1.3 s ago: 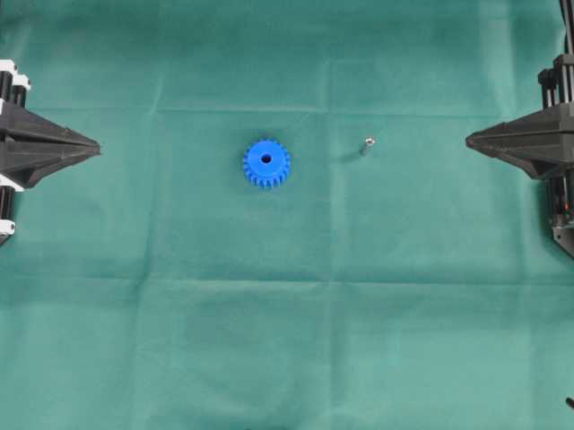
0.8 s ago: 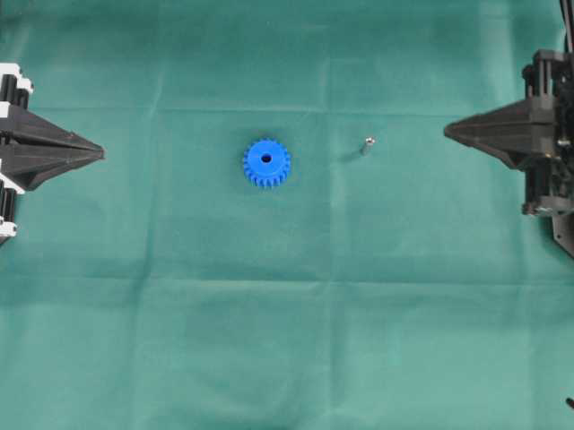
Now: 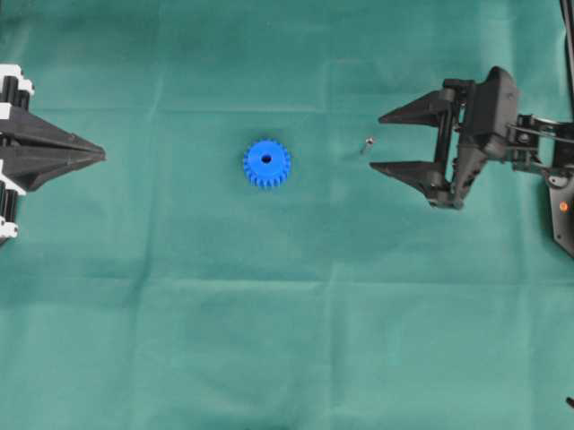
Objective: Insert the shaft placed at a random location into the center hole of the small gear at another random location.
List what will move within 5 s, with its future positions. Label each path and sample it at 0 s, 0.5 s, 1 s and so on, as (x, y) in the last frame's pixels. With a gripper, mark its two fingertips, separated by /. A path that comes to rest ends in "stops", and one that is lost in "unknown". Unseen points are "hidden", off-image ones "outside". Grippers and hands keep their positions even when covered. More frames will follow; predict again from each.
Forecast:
small metal shaft: (368, 146) (368, 146) (367, 146) (367, 141) (368, 134) (331, 139) (284, 148) (266, 153) (266, 155) (265, 153) (267, 149)
robot's right gripper: (369, 166)/(377, 115) (359, 163)/(370, 117) (362, 142)/(364, 135) (361, 140)/(363, 133) (361, 128)/(363, 120) (336, 131)/(337, 123) (274, 147)/(275, 139) (255, 150)/(256, 142) (255, 154)/(256, 146) (254, 153)/(255, 145) (258, 144)/(259, 136)

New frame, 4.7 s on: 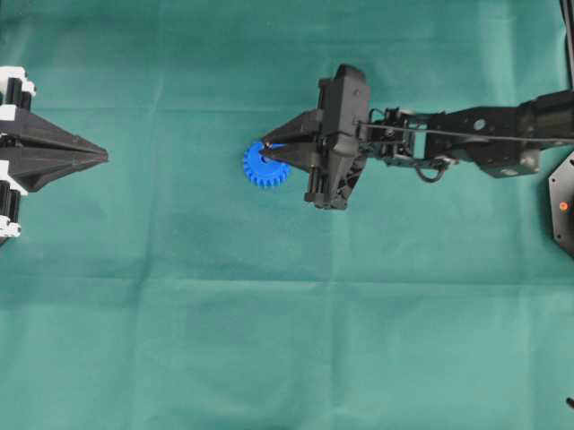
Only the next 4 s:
robot's right gripper: (257, 149)/(258, 141) (257, 146)/(257, 138) (254, 151)/(255, 144) (253, 149)/(254, 141) (252, 146)/(253, 138) (254, 154)/(255, 146) (256, 160)/(257, 152) (256, 162)/(258, 150) (250, 174)/(256, 132)

